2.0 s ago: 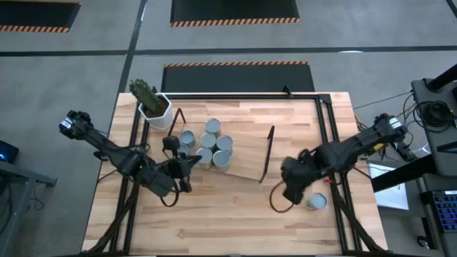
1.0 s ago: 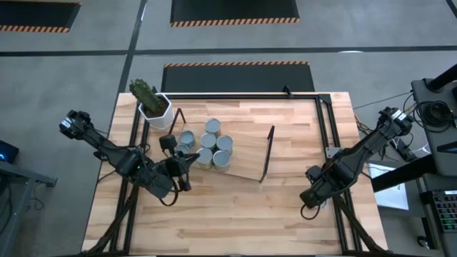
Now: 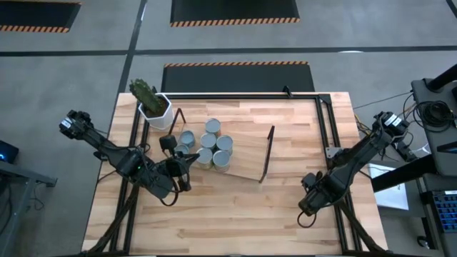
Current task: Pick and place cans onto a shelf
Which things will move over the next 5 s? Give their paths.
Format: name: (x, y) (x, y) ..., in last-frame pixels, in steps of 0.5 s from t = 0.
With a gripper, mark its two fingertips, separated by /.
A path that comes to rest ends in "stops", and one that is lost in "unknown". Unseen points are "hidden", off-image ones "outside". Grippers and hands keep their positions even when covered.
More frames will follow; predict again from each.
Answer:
can with green and yellow label: hidden hidden (301, 203) (297, 187) (296, 178) (271, 166) (256, 158) hidden hidden hidden hidden
robot's left gripper: (199, 154)/(199, 154) (199, 154)/(199, 154) (199, 154)/(199, 154) (199, 154)/(199, 154) (199, 154)/(199, 154) (200, 154)/(200, 154) (192, 155)/(192, 155) (187, 159)/(187, 159) stops
robot's right gripper: (312, 206)/(324, 197) (312, 207)/(321, 197) (301, 207)/(309, 197) (297, 195)/(304, 183) (299, 186)/(306, 172) (281, 172)/(287, 157) (254, 164)/(257, 149) (247, 168)/(248, 154) (248, 171)/(247, 157) (247, 172)/(247, 156) (243, 171)/(243, 151)

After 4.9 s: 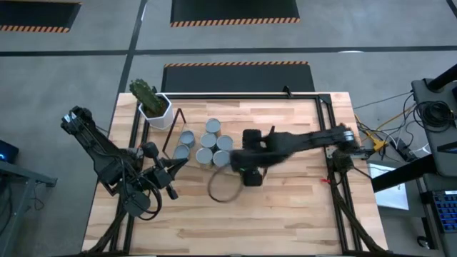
robot's left gripper: (187, 159)/(187, 159) (187, 165)/(187, 165) (187, 165)/(187, 165) (187, 165)/(187, 165) (187, 165)/(187, 165) (187, 166)/(187, 166) (187, 166)/(187, 166) (187, 166)/(187, 166) (188, 170)/(188, 170) (180, 167)/(180, 167) (168, 156)/(168, 156)
robot's right gripper: (244, 168)/(245, 149) (262, 192)/(257, 170) (282, 184)/(277, 165) (288, 181)/(283, 162) (290, 180)/(286, 162) (295, 177)/(290, 159) (298, 176)/(293, 158) (301, 172)/(297, 154) (296, 174)/(294, 156) (290, 166)/(290, 150) (291, 166)/(291, 150)

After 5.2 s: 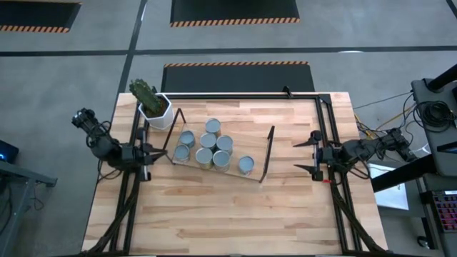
robot's left gripper: (167, 153)/(167, 153) (172, 148)/(172, 148) (176, 153)/(176, 153) stops

